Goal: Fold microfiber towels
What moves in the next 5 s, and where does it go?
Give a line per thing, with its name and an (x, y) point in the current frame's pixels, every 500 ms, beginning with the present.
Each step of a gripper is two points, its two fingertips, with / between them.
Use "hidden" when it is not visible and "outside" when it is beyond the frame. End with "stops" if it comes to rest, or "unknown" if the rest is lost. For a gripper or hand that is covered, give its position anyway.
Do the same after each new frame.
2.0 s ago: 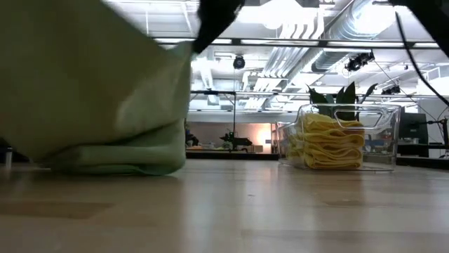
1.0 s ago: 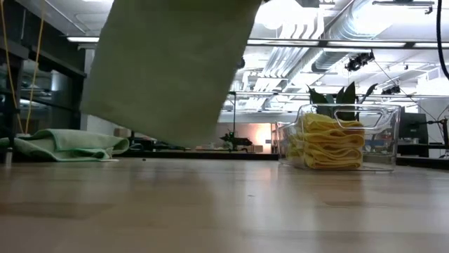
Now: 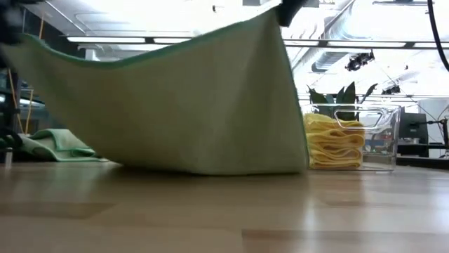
green microfiber towel: (179, 109) (151, 130) (140, 200) (203, 130) (205, 132) (207, 134) (207, 134) (207, 134) (207, 134) (207, 134) (203, 141)
robot's left gripper: (17, 29)/(17, 29) outside outside outside outside outside outside outside outside outside outside
robot's right gripper: (286, 28)/(286, 28) (318, 64)/(318, 64) outside (279, 37)/(279, 37) (315, 36)/(315, 36) (370, 1)/(370, 1) outside outside outside/(425, 117) outside/(378, 137) outside

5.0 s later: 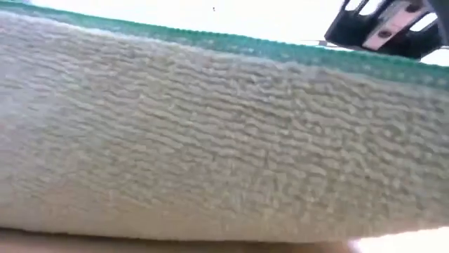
green microfiber towel: (203, 141) (163, 131) (143, 151) (138, 151) (133, 151) (135, 152) (136, 152) (133, 163) (132, 169) stops
robot's left gripper: outside outside outside (21, 75)/(21, 75) (37, 98)/(37, 98) (42, 100)/(43, 100) (51, 101)/(51, 101) (50, 101)/(56, 101) (40, 82)/(45, 74) outside outside
robot's right gripper: outside (278, 14)/(277, 14) (235, 90)/(235, 90) (232, 107)/(232, 107) (244, 113)/(244, 113) (242, 113)/(242, 113) (241, 113)/(241, 113) (240, 113)/(246, 112) (250, 97)/(255, 97) (285, 76)/(290, 88) (285, 77)/(290, 89)

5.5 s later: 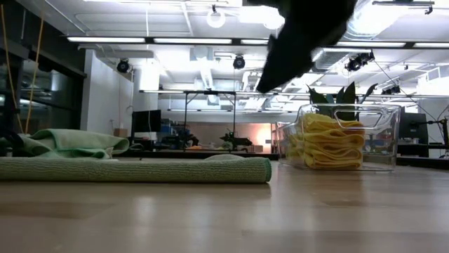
green microfiber towel: (129, 169) (129, 169) (129, 169) (129, 169) (129, 170) (129, 170) (141, 169) (199, 158) (208, 151) (207, 160) (207, 170)
robot's right gripper: (263, 76)/(258, 92) (239, 138)/(235, 140) (246, 143)/(241, 143) (245, 143)/(241, 144) (246, 144)/(242, 144) (261, 165)/(250, 160) (277, 194)/(274, 191) outside (442, 60)/(442, 60) (365, 114)/(365, 114) (350, 120)/(350, 120)

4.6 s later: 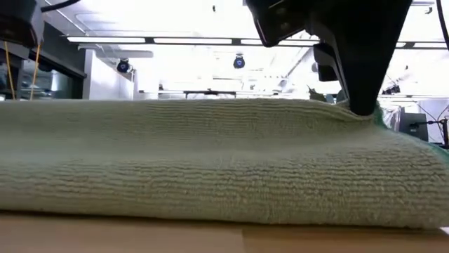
green microfiber towel: (207, 163) (207, 172) (214, 186) (214, 186) (214, 186) (214, 186) (220, 183) (215, 181) stops
robot's right gripper: (365, 115)/(365, 115) (343, 121)/(343, 121) (339, 129)/(341, 131) (429, 135)/(402, 129) outside (382, 76)/(428, 134) (329, 145)/(393, 201) (296, 145)/(348, 197) (341, 111)/(343, 113) (399, 139)/(425, 154) (337, 143)/(387, 180)

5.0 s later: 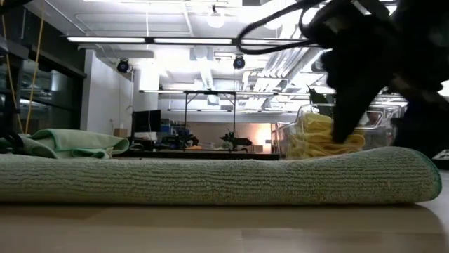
green microfiber towel: (214, 181) (237, 173) (261, 165) (271, 156) (272, 146) (273, 135) (272, 133) (269, 136) (262, 143) (255, 150) (255, 153)
robot's left gripper: outside outside outside (109, 106)/(109, 106) (138, 140)/(138, 140) (163, 170)/(163, 170) (160, 170)/(160, 170) (156, 173)/(156, 173) (135, 114)/(135, 114) (143, 87)/(143, 87) (183, 133)/(183, 133)
robot's right gripper: (337, 143)/(387, 180) (263, 124)/(310, 171) (343, 155)/(346, 156) (429, 97)/(429, 98) (358, 98)/(358, 98) (292, 83)/(292, 83) (233, 77)/(233, 77) (182, 29)/(209, 63) (230, 1)/(255, 42) (267, 14)/(291, 50) (266, 15)/(290, 50)

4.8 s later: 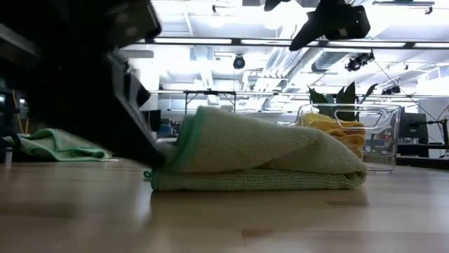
green microfiber towel: (255, 153) (255, 153) (255, 151) (252, 152) (251, 152) (251, 152) (224, 160) (224, 161) (223, 160) (224, 153) (269, 80)
robot's left gripper: (166, 141)/(166, 141) (195, 123)/(195, 123) (218, 120)/(218, 120) (201, 97)/(201, 98) (154, 61)/(154, 61) (239, 71)/(239, 71) (176, 156)/(176, 156) (176, 157)/(176, 157) (176, 158)/(176, 158) (174, 160)/(174, 160) outside
robot's right gripper: (268, 14)/(291, 49) (265, 16)/(289, 50) (264, 16)/(289, 50) (266, 15)/(290, 50) (275, 21)/(298, 53) (276, 41)/(302, 68) (292, 50)/(321, 74) (281, 120)/(316, 148) (251, 149)/(288, 183) (259, 163)/(262, 167) (296, 58)/(296, 59)

